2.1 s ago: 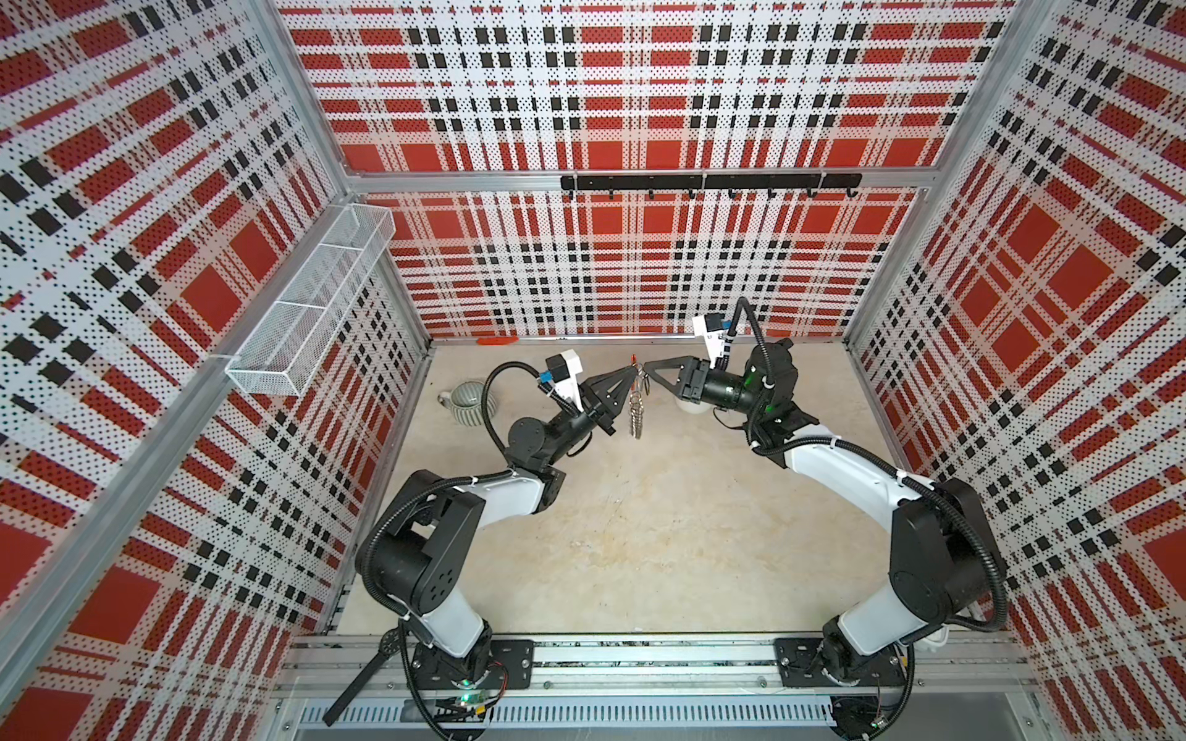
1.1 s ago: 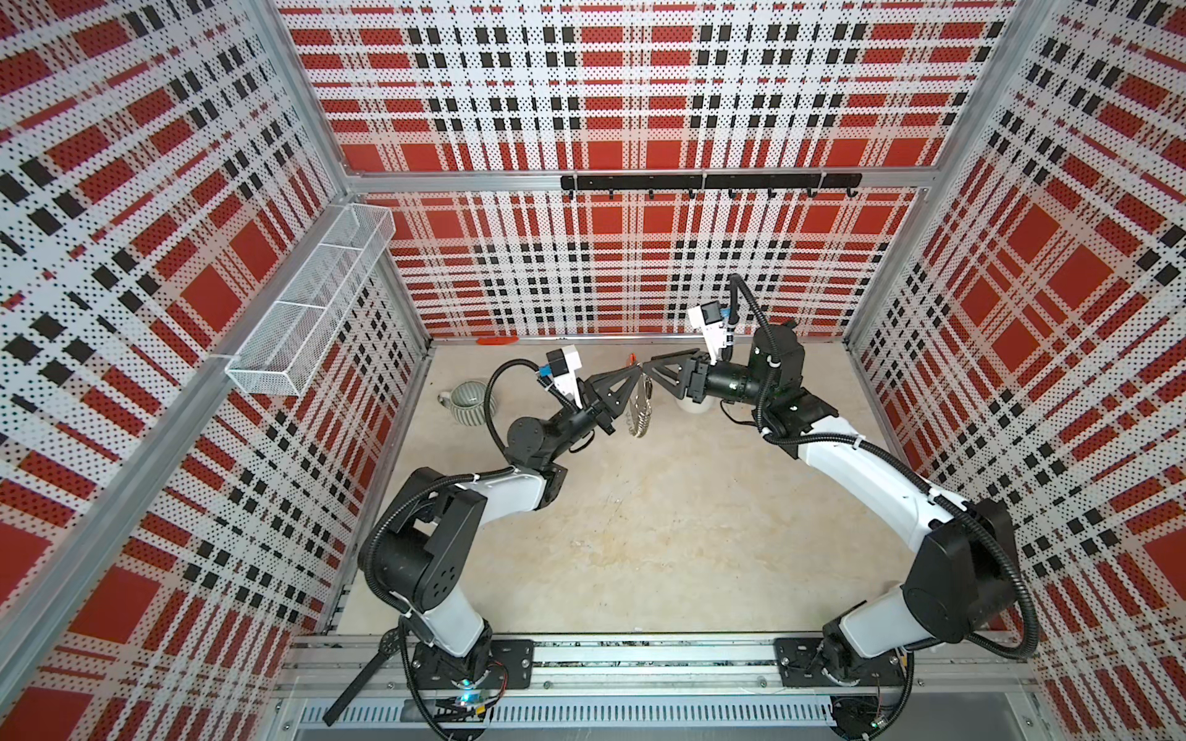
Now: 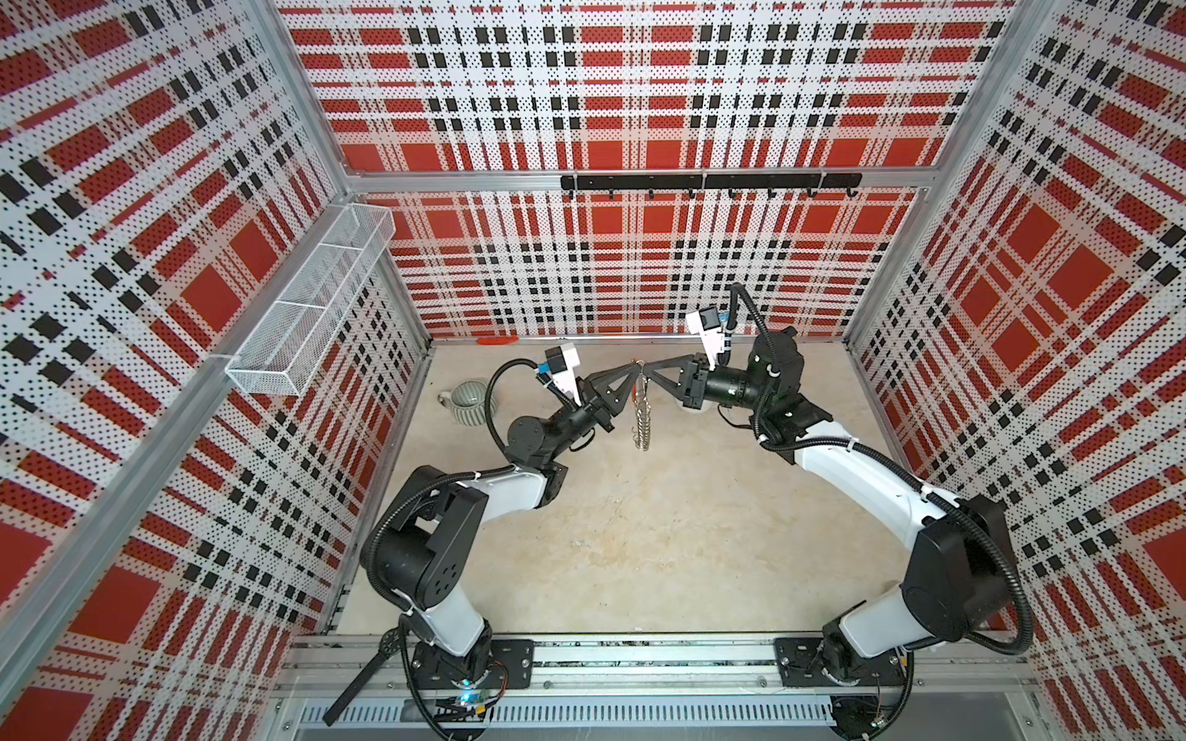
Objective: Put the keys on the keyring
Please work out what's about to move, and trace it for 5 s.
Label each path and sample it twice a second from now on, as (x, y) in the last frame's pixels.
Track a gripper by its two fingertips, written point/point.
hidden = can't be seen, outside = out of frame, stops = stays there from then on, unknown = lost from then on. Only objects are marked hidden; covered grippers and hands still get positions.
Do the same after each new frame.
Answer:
metal keyring holder with red handle: (641, 408) (644, 406) (654, 407) (654, 427) (652, 432) (651, 416) stops
key with black tag: (647, 383) (651, 389) (662, 398) (663, 404) (662, 406) (660, 405) (661, 408) (660, 409) (658, 413) (658, 413) (662, 399)
robot's left gripper: (638, 367)/(639, 367) (637, 374)/(646, 383) (640, 370)/(648, 385) (650, 383)/(655, 398) (651, 386)/(655, 399) (655, 377)/(658, 389) (656, 384)/(659, 395) (654, 394)/(655, 400) (654, 396)/(654, 398) (650, 410)/(651, 410) (653, 381)/(654, 382)
robot's right gripper: (644, 369)/(645, 369) (652, 373)/(653, 373) (664, 389)/(665, 388) (661, 390)/(662, 389) (659, 392)/(660, 391) (659, 393)/(659, 392) (660, 396)/(660, 396) (657, 399)/(658, 398) (657, 399)/(658, 398) (662, 380)/(682, 366) (668, 371)/(673, 364)

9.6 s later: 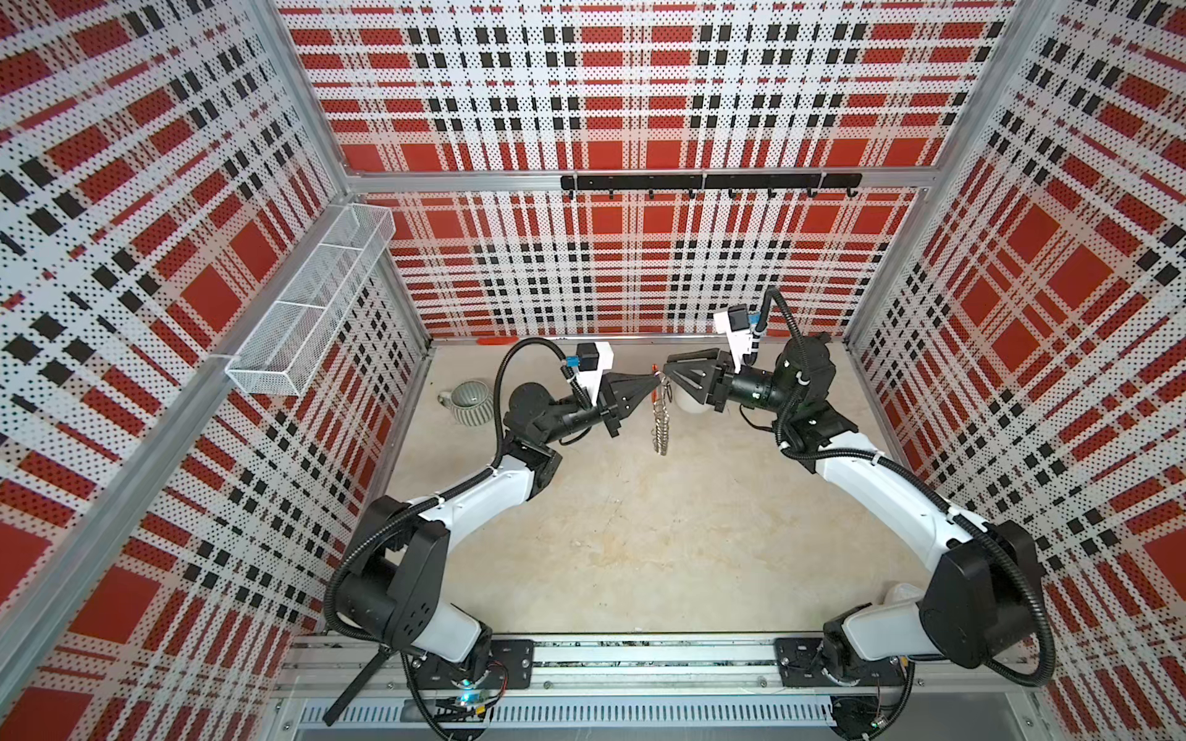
metal keyring holder with red handle: (660, 411) (654, 402) (654, 415) (654, 406) (654, 412) (653, 416) (653, 406) (650, 409) (645, 423) (641, 426) (643, 434)
key with black tag: (667, 391) (665, 389) (665, 391) (663, 392) (663, 392) (662, 391) (662, 391) (659, 393) (656, 407) (652, 413) (651, 417)
robot's left gripper: (658, 379)/(658, 380) (657, 377)/(657, 378) (655, 378)/(655, 379) (655, 379)/(655, 380) (654, 379)/(655, 380) (653, 377)/(653, 378) (652, 376)/(652, 378) (624, 380)/(630, 394) (637, 389)/(640, 403) stops
robot's right gripper: (664, 369)/(668, 361) (661, 370)/(662, 367) (659, 372)/(660, 367) (658, 373)/(660, 366) (658, 375)/(660, 367) (657, 376)/(659, 369) (657, 375)/(657, 374) (654, 376)/(654, 375) (648, 396)/(649, 396) stops

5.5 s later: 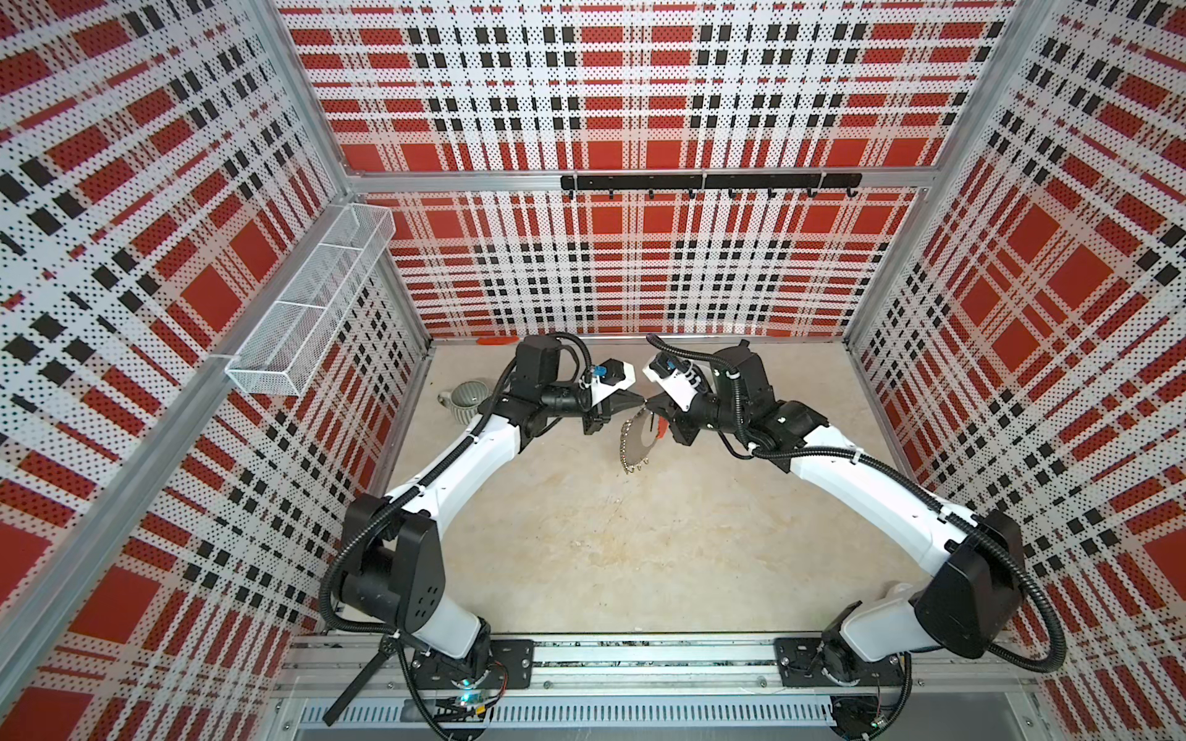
metal keyring holder with red handle: (641, 435) (644, 433) (642, 433) (644, 427) (648, 415) stops
key with black tag: (652, 419) (652, 417) (651, 417) (654, 414) (659, 396) stops
robot's left gripper: (643, 402)/(644, 403) (646, 405)/(647, 410) (644, 405)/(645, 406) (645, 402)/(645, 403) (646, 380)/(646, 381) stops
robot's right gripper: (646, 405)/(647, 404) (646, 407)/(647, 407) (646, 407)/(647, 406) (661, 384)/(672, 372) (663, 376)/(666, 366) (661, 377)/(663, 369) (660, 377)/(661, 370) (659, 377)/(660, 371) stops

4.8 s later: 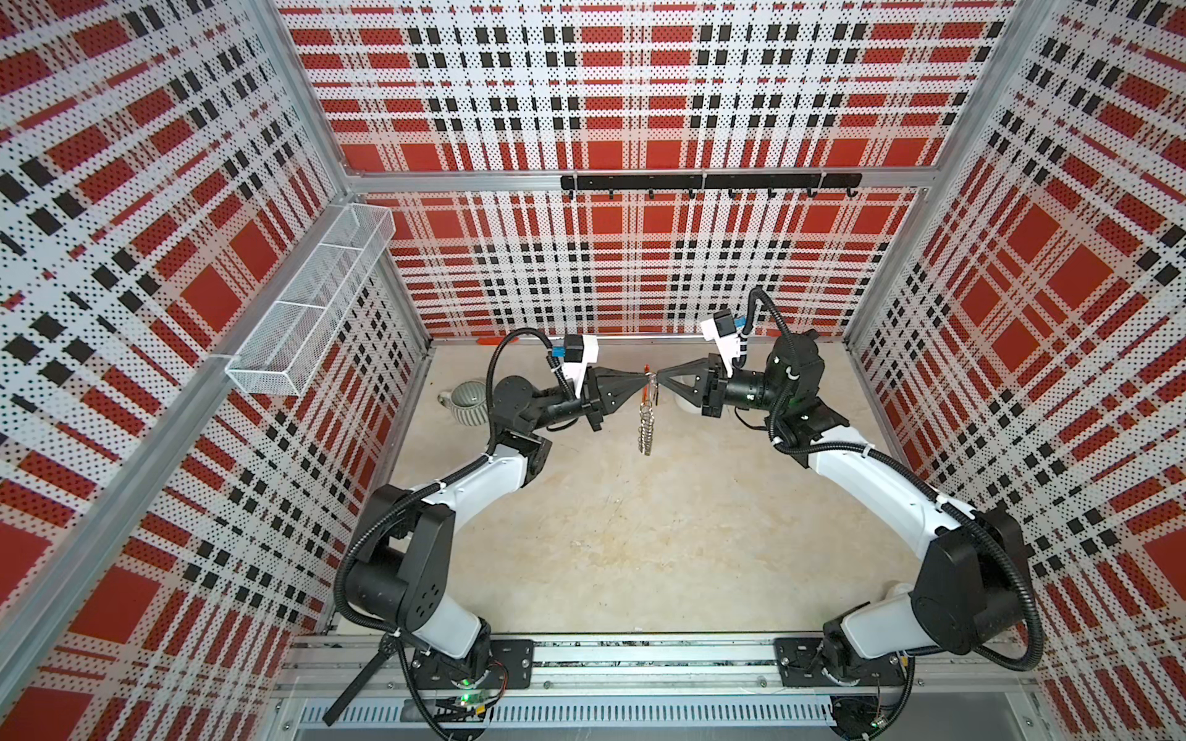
robot's left gripper: (647, 378)/(647, 379) (649, 381)/(650, 382) (649, 383)/(649, 384) (650, 384)/(650, 385) (649, 383)/(649, 384) (649, 383)/(649, 383) (647, 381)/(647, 382) (640, 380)/(644, 392) (646, 380)/(650, 395) stops

